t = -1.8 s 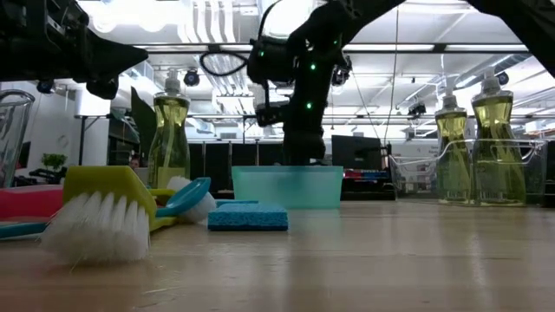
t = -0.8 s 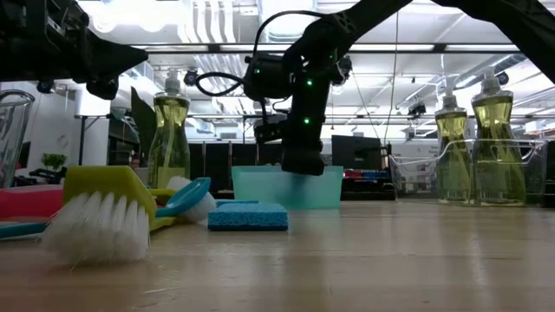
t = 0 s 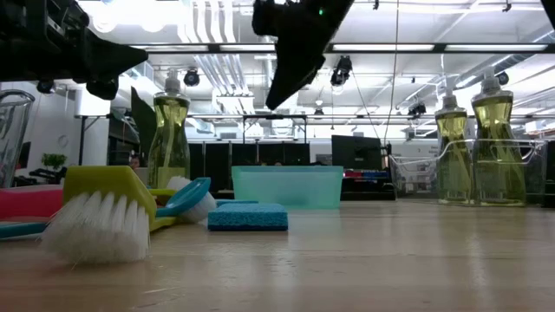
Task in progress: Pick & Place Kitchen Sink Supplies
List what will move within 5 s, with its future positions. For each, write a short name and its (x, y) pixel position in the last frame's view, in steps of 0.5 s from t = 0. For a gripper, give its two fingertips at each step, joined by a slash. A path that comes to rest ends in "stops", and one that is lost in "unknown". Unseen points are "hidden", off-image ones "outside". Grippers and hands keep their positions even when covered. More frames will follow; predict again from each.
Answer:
blue sponge: (248, 218) (248, 218) (248, 218) (248, 218) (250, 206) (258, 158) (253, 93) (269, 51) (274, 83) (282, 131) (284, 156)
robot's right gripper: (269, 103)/(270, 106) (243, 78)/(241, 84) (249, 159)/(246, 158) (254, 221)/(251, 214) (253, 227)/(253, 226) (264, 156)/(264, 156) (250, 74)/(250, 74) (274, 42)/(274, 42) (276, 73)/(276, 73) (282, 129)/(282, 129) (289, 155)/(289, 155)

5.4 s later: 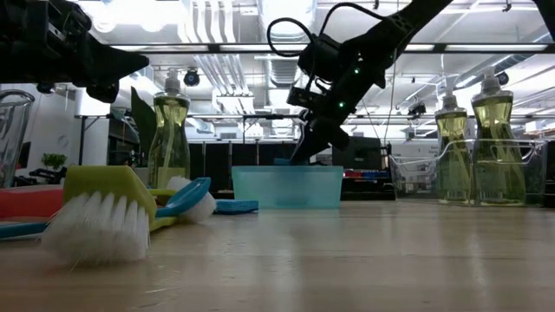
blue sponge: (290, 168) (287, 182) (285, 192) (284, 196) stops
blue sponge: (231, 206) (231, 206) (231, 206) (231, 206) (231, 206) (231, 206) (231, 206) (231, 206) (230, 177) (230, 148) (267, 114)
robot's right gripper: (291, 162)/(291, 162) (287, 180)/(287, 180) (281, 190)/(281, 190) (287, 188)/(286, 187) (288, 171)/(289, 168) (264, 141)/(257, 137) (246, 171)/(237, 163) (240, 212)/(231, 202) (235, 209)/(235, 209) (237, 134)/(237, 134) (263, 105)/(263, 105)

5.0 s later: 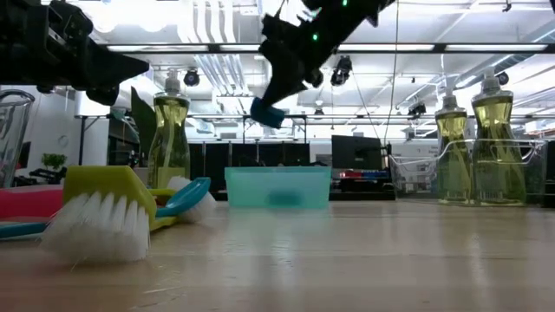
blue sponge: (267, 114) (284, 165) (283, 176) (282, 188) stops
robot's right gripper: (263, 105)/(263, 105) (278, 162)/(278, 162) (279, 178)/(279, 178) (270, 159)/(274, 157) (254, 132)/(260, 131) (227, 109)/(228, 108) (224, 105)/(223, 103) (245, 129)/(245, 129) (251, 135)/(251, 135) (261, 101)/(261, 101) (324, 43)/(324, 43)

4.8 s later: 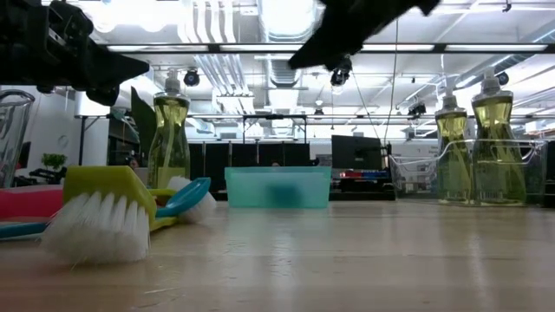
robot's left gripper: (144, 72)/(144, 72) (144, 72)/(144, 72) (144, 72)/(144, 72) (144, 72)/(144, 72) (144, 72)/(144, 72) (144, 72)/(144, 72) (144, 69)/(144, 69) (146, 41)/(146, 40) (157, 32)/(151, 6) (161, 59)/(164, 44) (157, 72)/(164, 64)
robot's right gripper: (290, 64)/(290, 64) (369, 49)/(369, 49) (413, 29)/(413, 29) (445, 28)/(445, 28) (446, 95)/(446, 95) (446, 106)/(446, 106) stops

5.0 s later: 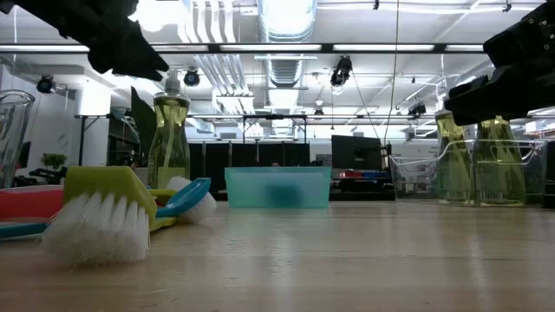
yellow dish soap bottle: (170, 140) (170, 140) (170, 140) (179, 131) (202, 107) (224, 83) (264, 78) (314, 80) (365, 101) (383, 117) (388, 125)
robot's left gripper: (157, 72)/(164, 64) (161, 77)/(172, 74) (167, 83)/(179, 82) (176, 85)/(180, 84) (184, 72)/(188, 69) (205, 28)/(207, 21) (257, 19)/(259, 10) (304, 14)/(308, 6) (355, 35)/(359, 27) (374, 52)/(380, 45) (373, 56)/(381, 46)
robot's right gripper: (446, 105)/(446, 105) (446, 105)/(446, 105) (446, 105)/(446, 105) (446, 105)/(446, 105) (446, 105)/(446, 105) (446, 105)/(446, 105) (446, 105)/(446, 105) (443, 93)/(443, 93) (440, 64)/(440, 64) (440, 50)/(440, 50) (442, 22)/(442, 22)

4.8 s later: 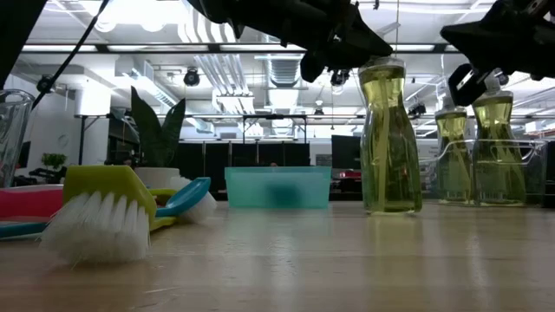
yellow dish soap bottle: (388, 126) (388, 124) (388, 124) (388, 124) (388, 124) (388, 124) (396, 121) (382, 85) (411, 80) (427, 104) (426, 130)
robot's left gripper: (374, 53)/(380, 45) (373, 59)/(382, 45) (368, 53)/(382, 33) (335, 48)/(345, 24) (321, 47)/(329, 21) (320, 50)/(328, 25) (320, 51)/(328, 27) (323, 54)/(331, 29) stops
robot's right gripper: (441, 32)/(441, 32) (437, 16)/(436, 17) outside/(407, 13) (398, 8)/(387, 30) (387, 34)/(377, 57) (376, 48)/(369, 65) (377, 47)/(373, 55) (375, 24)/(376, 29) (403, 23)/(410, 24) (415, 56)/(422, 56) (413, 85)/(421, 85)

